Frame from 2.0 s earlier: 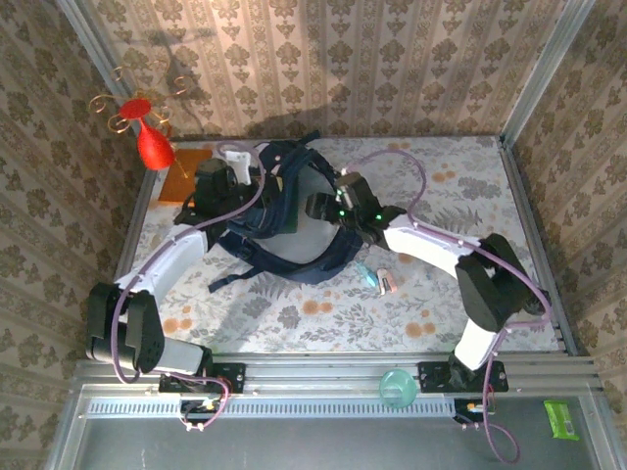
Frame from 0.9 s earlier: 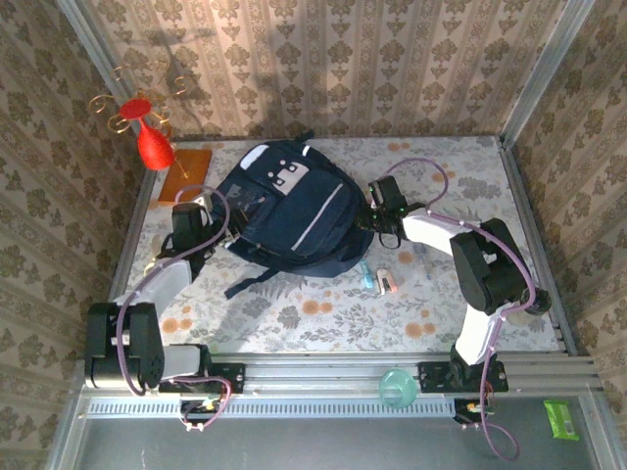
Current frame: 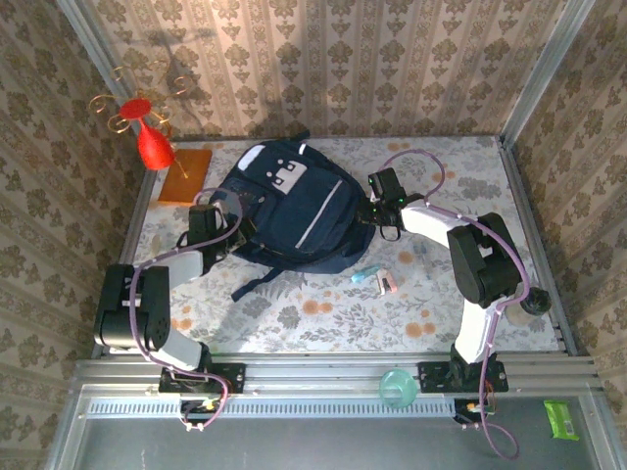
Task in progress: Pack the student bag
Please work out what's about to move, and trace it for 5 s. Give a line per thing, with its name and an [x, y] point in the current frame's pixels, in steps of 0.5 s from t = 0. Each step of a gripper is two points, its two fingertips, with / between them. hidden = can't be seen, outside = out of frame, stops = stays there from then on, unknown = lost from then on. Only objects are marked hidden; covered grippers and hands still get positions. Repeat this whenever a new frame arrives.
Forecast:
left gripper: [251, 225]/[254, 229] [251, 231]/[254, 235] [254, 233]/[256, 237] [254, 233]/[256, 237] [254, 233]/[256, 237] [254, 233]/[256, 237] [254, 233]/[256, 237] [254, 234]/[256, 238] [251, 236]/[253, 240] [248, 238]/[250, 242] [257, 235]/[259, 243]
right gripper: [358, 211]/[358, 216] [353, 204]/[352, 215] [317, 215]/[317, 233] [259, 253]/[259, 269] [255, 250]/[254, 262] [260, 256]/[258, 259] [264, 262]/[262, 266] [275, 269]/[273, 273] [296, 273]/[294, 277] [318, 276]/[317, 281] [323, 272]/[323, 278]

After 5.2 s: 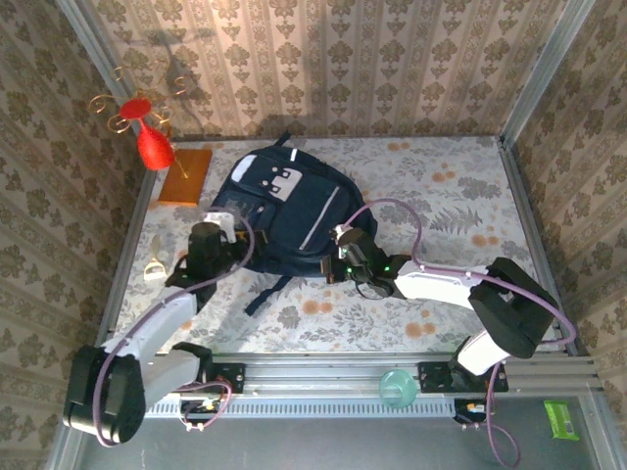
left gripper: [264, 233]/[265, 244] [310, 258]/[312, 266] [319, 256]/[320, 263] [319, 256]/[320, 260] [305, 256]/[307, 260] [302, 256]/[304, 260] [302, 256]/[303, 260] [301, 256]/[303, 260] [307, 253]/[310, 260] [324, 245]/[330, 259] [339, 239]/[347, 257]
right gripper: [324, 268]/[325, 275] [324, 261]/[325, 267] [330, 259]/[331, 265] [339, 257]/[340, 264] [352, 254]/[354, 265] [350, 252]/[353, 264] [345, 249]/[350, 262] [339, 246]/[346, 260] [341, 247]/[347, 259] [346, 248]/[349, 257] [350, 249]/[351, 255]

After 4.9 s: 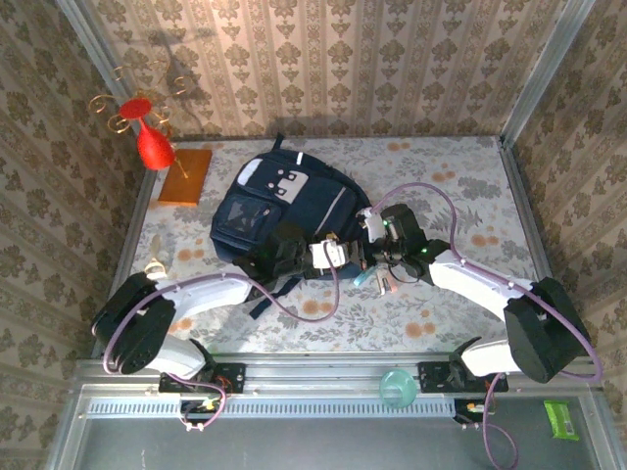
navy blue backpack: [292, 214] [291, 214] [289, 216] [289, 216] [288, 218] [287, 221] [287, 221] [285, 223] stops
left gripper: [338, 238]/[347, 258] [344, 244]/[346, 253] [324, 248]/[326, 254] [303, 250]/[305, 255] [306, 250]/[308, 256] [315, 250]/[317, 256] [303, 252]/[305, 257] [302, 250]/[304, 255] [304, 247]/[306, 253] [312, 248]/[314, 254] [317, 248]/[319, 254]
right gripper: [350, 249]/[351, 256] [350, 249]/[351, 255] [348, 242]/[349, 248] [344, 237]/[345, 243] [344, 237]/[345, 243] [346, 238]/[346, 244] [342, 234]/[343, 240] [337, 234]/[338, 240] [333, 236]/[334, 242] [330, 234]/[331, 240] [327, 233]/[328, 239]

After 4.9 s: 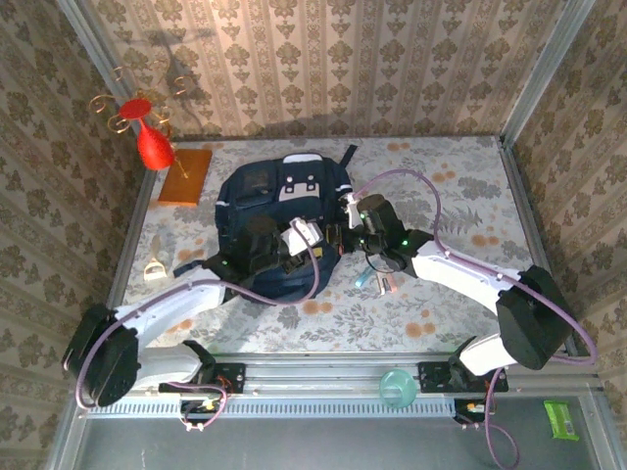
navy blue backpack: [282, 225] [282, 229] [284, 230] [285, 230] [285, 229] [296, 224] [313, 216] [316, 212] [316, 209] [311, 208] [307, 206]
left gripper: [319, 249]/[321, 255] [308, 246]/[310, 252] [301, 240]/[302, 245] [294, 235]/[295, 240] [294, 237]/[295, 242] [298, 236]/[299, 241] [297, 233]/[298, 240] [285, 232]/[287, 242] [285, 233]/[287, 245] [301, 238]/[303, 249] [315, 241]/[316, 251]
right gripper: [327, 232]/[328, 238] [326, 237]/[327, 243] [331, 226]/[332, 232] [335, 217]/[337, 223] [339, 215]/[341, 221] [347, 222]/[349, 228] [361, 226]/[362, 234] [368, 213]/[367, 228] [374, 205]/[371, 222] [377, 202]/[373, 216] [378, 199]/[374, 210]

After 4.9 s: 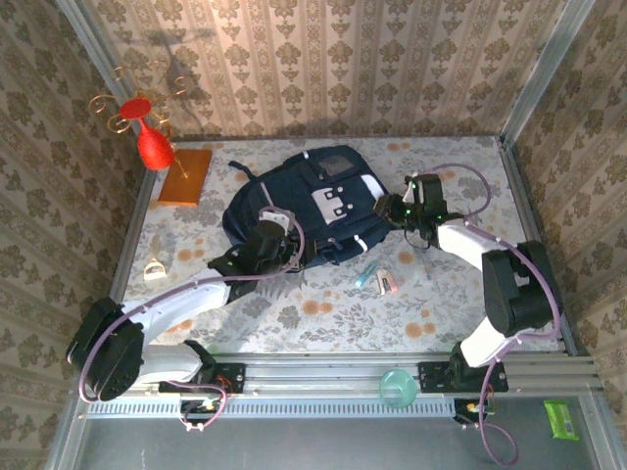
left gripper: [315, 242]/[315, 252] [316, 238]/[316, 246] [315, 235]/[315, 242] [312, 233]/[313, 239] stops
right gripper: [379, 200]/[375, 211] [372, 196]/[368, 209] [367, 194]/[363, 209] [368, 194]/[364, 209] [368, 195]/[364, 210] [336, 196]/[336, 215] stops

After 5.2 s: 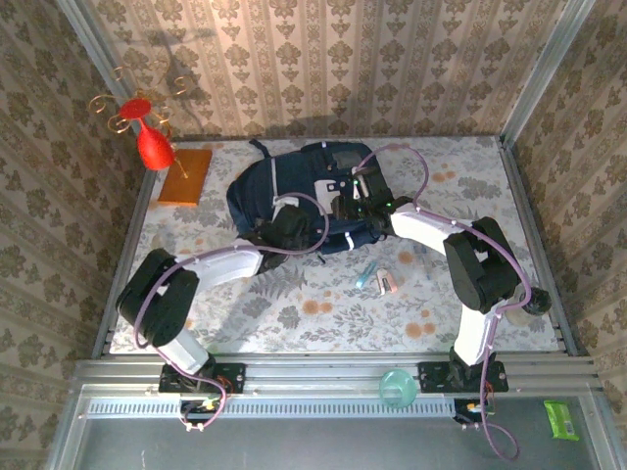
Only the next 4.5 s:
left gripper: [311, 232]/[312, 238] [300, 231]/[301, 237] [289, 231]/[290, 237] [280, 230]/[281, 236] [280, 227]/[282, 234] [282, 226]/[284, 233] [285, 226]/[286, 232] [287, 225]/[288, 231] [283, 227]/[284, 233] [280, 228]/[281, 234]

